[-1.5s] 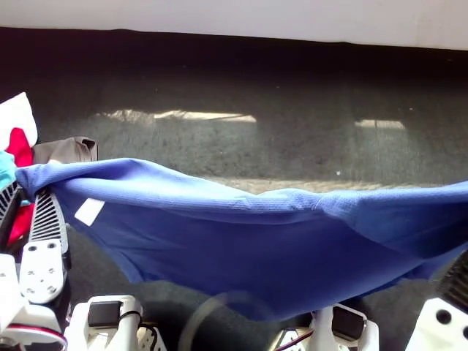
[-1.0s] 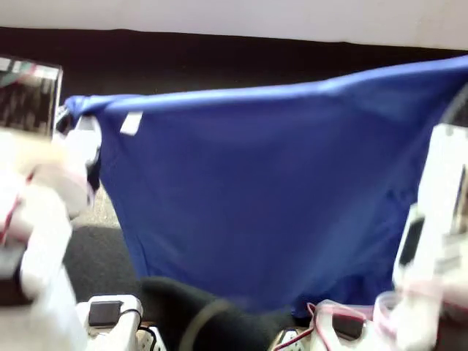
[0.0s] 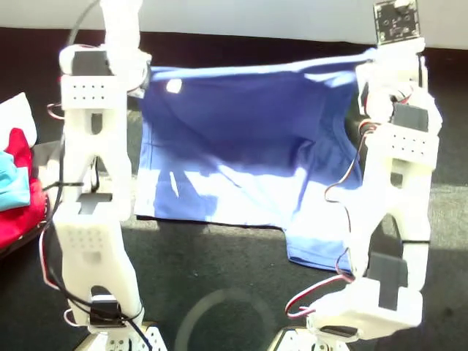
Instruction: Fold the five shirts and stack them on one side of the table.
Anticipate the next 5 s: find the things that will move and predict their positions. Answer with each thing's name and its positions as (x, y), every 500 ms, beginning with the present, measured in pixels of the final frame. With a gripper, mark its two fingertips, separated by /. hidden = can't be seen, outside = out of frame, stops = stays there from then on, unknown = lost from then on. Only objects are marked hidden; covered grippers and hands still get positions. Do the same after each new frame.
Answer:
blue printed T-shirt: (256, 152) (259, 162) (262, 171) (262, 177) (260, 181) (259, 184) (258, 185) (258, 185) (258, 185) (259, 184) (258, 181)
left gripper: (134, 80)/(142, 82) (137, 114)/(145, 115) (141, 147)/(148, 149) (143, 173)/(149, 175) (143, 194)/(150, 195) (140, 206)/(147, 207) (135, 210)/(147, 212) (129, 195)/(154, 199) (130, 148)/(153, 148) (141, 143)/(159, 144) (135, 144)/(151, 145)
right gripper: (371, 67)/(380, 68) (367, 103)/(375, 104) (364, 138)/(371, 139) (360, 170)/(367, 171) (356, 199)/(363, 200) (356, 219)/(363, 221) (354, 227)/(363, 229) (358, 222)/(380, 225) (347, 164)/(375, 165) (334, 156)/(356, 156) (349, 148)/(365, 148)

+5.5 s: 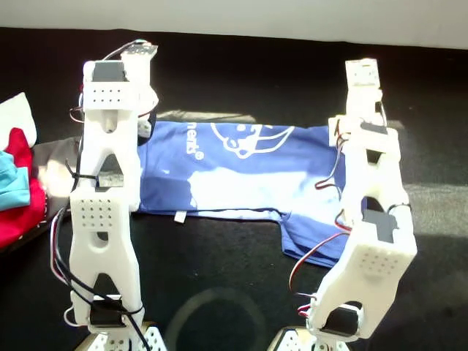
left gripper: (130, 142)/(144, 143) (133, 188)/(146, 190) (131, 187)/(144, 189) (128, 196)/(139, 197) (128, 208)/(138, 209) stops
right gripper: (342, 143)/(358, 144) (345, 148)/(360, 148) (350, 149)/(365, 150) (337, 166)/(352, 165) (316, 203)/(331, 199) (302, 232)/(320, 225) (300, 237)/(322, 228) (304, 237)/(325, 227) (308, 240)/(328, 228) (308, 253)/(328, 239) (308, 261)/(324, 250)

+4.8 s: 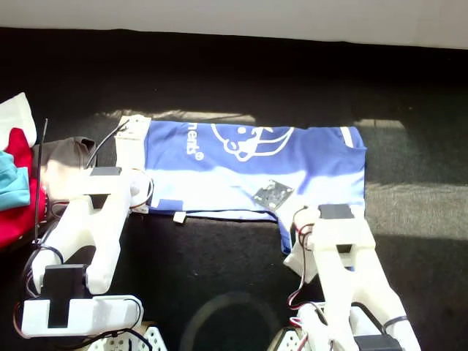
blue printed T-shirt: (257, 182) (257, 182) (257, 183) (254, 175) (250, 173) stops
left gripper: (129, 210)/(138, 211) (129, 210)/(138, 211) (129, 210)/(138, 211) (129, 210)/(138, 211) (129, 210)/(138, 211) (129, 210)/(138, 211) (129, 210)/(138, 211) (127, 209)/(138, 209) (124, 207)/(138, 207) (102, 181)/(131, 180) (122, 179)/(153, 177)
right gripper: (307, 262)/(328, 247) (310, 259)/(317, 253) (322, 252)/(329, 246) (329, 205)/(336, 200) (331, 175)/(340, 171) (347, 159)/(364, 158) (359, 181)/(377, 184) (357, 197)/(375, 201) (351, 212)/(369, 217) (349, 218)/(367, 223) (349, 218)/(363, 222)

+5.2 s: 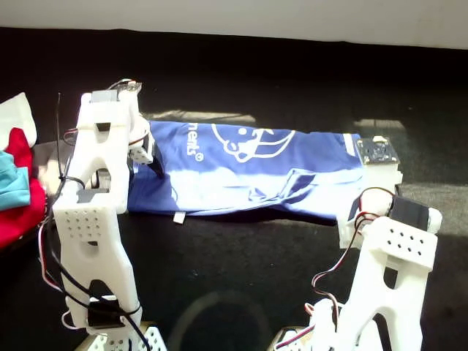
blue printed T-shirt: (249, 173) (244, 171) (238, 170) (238, 172) (266, 172) (282, 173) (286, 173) (293, 177) (292, 178) (289, 175) (287, 172)
left gripper: (129, 178)/(162, 176) (131, 175)/(151, 174) (132, 171)/(140, 173) (153, 158)/(161, 160) (236, 170)/(242, 174) (295, 180)/(301, 185) (314, 180)/(320, 184) (307, 170)/(329, 183) (253, 152)/(268, 161) (236, 152)/(249, 159) (236, 145)/(249, 153)
right gripper: (350, 219)/(362, 222) (348, 220)/(360, 223) (347, 221)/(358, 224) (358, 246)/(371, 251) (361, 254)/(374, 258) (361, 254)/(374, 259) (361, 254)/(374, 259) (361, 254)/(374, 259) (361, 254)/(374, 259) (361, 254)/(374, 259) (370, 248)/(382, 254)

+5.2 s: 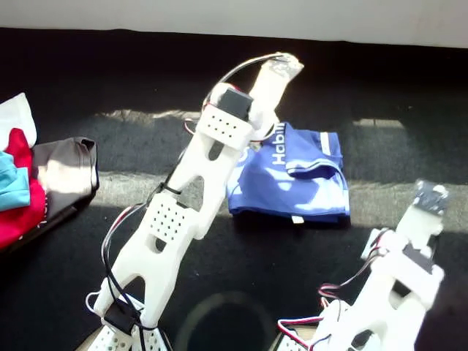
left gripper: (241, 143)/(254, 150) (193, 165)/(206, 170) (151, 190)/(163, 193) (133, 219)/(143, 220) stops
right gripper: (375, 244)/(388, 250) (343, 210)/(359, 212) (313, 181)/(333, 180) (302, 172)/(319, 170) (317, 158)/(327, 158) (307, 152)/(322, 151) (296, 159)/(314, 157) (306, 158)/(321, 156) (326, 145)/(337, 145) (314, 141)/(329, 141) (317, 142)/(329, 142)

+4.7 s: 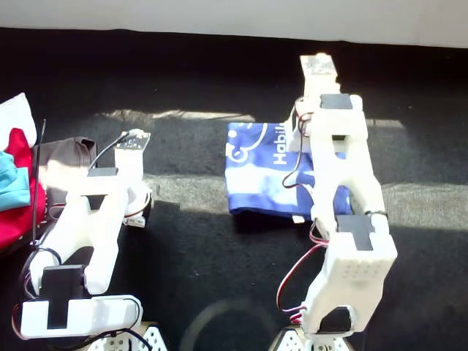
right gripper: (302, 143)/(318, 142) (327, 141)/(336, 142) (336, 129)/(345, 130) (342, 128)/(353, 130) (336, 172)/(349, 173) (327, 201)/(340, 201) (322, 210)/(333, 210) (325, 207)/(336, 207) (341, 165)/(354, 166) (330, 164)/(341, 165) (330, 163)/(341, 164)

